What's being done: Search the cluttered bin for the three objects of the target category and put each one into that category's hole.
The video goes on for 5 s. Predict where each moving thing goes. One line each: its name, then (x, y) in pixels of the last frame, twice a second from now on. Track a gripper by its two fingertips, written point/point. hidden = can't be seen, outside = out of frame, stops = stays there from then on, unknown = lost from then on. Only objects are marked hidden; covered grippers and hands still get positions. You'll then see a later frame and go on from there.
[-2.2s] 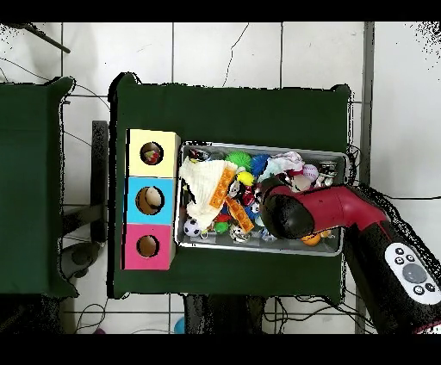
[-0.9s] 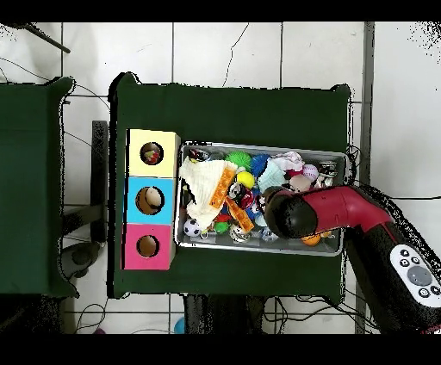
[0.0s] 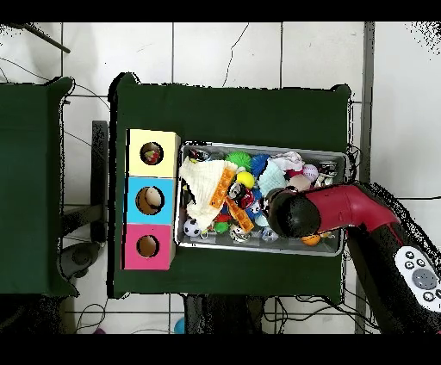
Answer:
light blue cloth: (274, 185) (273, 186) (274, 186) (275, 187) (274, 186) (273, 187) (278, 198) (287, 213) (297, 226) (304, 235) (311, 240)
long orange toy brick: (239, 215) (239, 215) (239, 215) (240, 214) (240, 215) (240, 217) (241, 218) (242, 221) (244, 222) stops
crushed red can: (247, 198) (248, 198) (249, 198) (249, 196) (245, 196) (239, 198) (238, 201) (236, 202) stops
gripper: (268, 198)/(280, 192) (258, 197)/(269, 191) (263, 199)/(274, 193) (266, 199)/(277, 193) (264, 192)/(271, 188) (266, 188)/(266, 188) (276, 198)/(276, 198) (298, 215)/(298, 215) (308, 226)/(308, 226) (313, 236)/(313, 236) (321, 240)/(321, 240)

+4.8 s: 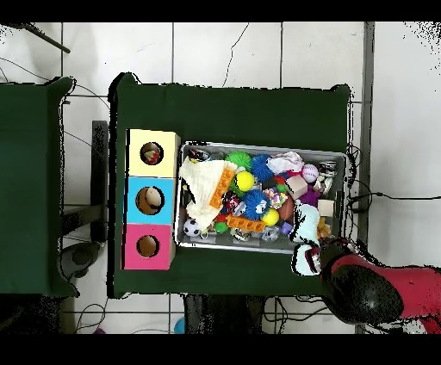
light blue cloth: (306, 238) (319, 243) (322, 249) (314, 236) stops
gripper: (317, 239)/(317, 239) (329, 245)/(329, 245) (330, 250)/(334, 248) (326, 252)/(340, 244) (324, 251)/(338, 243) (300, 242)/(313, 232) (277, 234)/(288, 223) (271, 236)/(282, 226) (269, 242)/(279, 232) (268, 236)/(278, 226) (268, 224)/(278, 214)

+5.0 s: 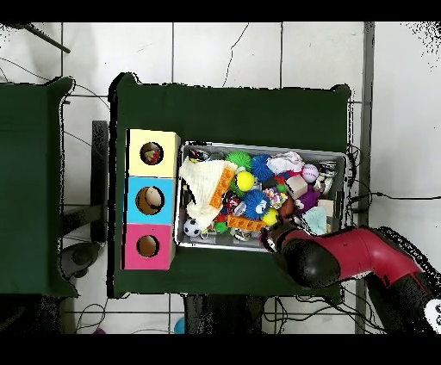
gripper: (267, 225)/(278, 216) (270, 213)/(280, 204) (271, 204)/(282, 195) (267, 205)/(278, 196) (263, 211)/(273, 202) (263, 213)/(273, 204) (268, 209)/(278, 200) (269, 205)/(279, 197) (267, 204)/(277, 195) (268, 193)/(279, 184) (278, 178)/(289, 170)

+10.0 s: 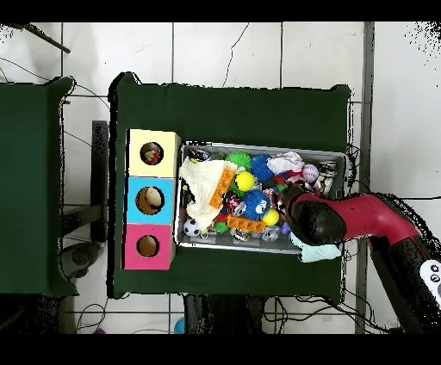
gripper: (277, 190)/(288, 182) (275, 195)/(285, 187) (273, 197)/(284, 189) (273, 197)/(284, 189) (272, 197)/(283, 188) (272, 196)/(282, 188) (271, 197)/(281, 188) (272, 195)/(283, 186) stops

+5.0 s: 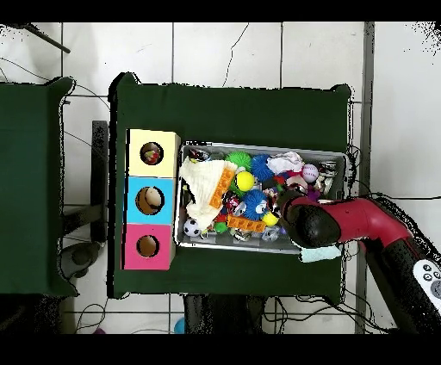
gripper: (271, 193)/(282, 185) (272, 194)/(282, 186) (275, 195)/(285, 186) (275, 193)/(285, 185) (270, 194)/(280, 185) (269, 197)/(278, 188) (270, 196)/(280, 187) (273, 198)/(283, 189) (276, 195)/(280, 192) (275, 193)/(275, 193) (273, 198)/(273, 198)

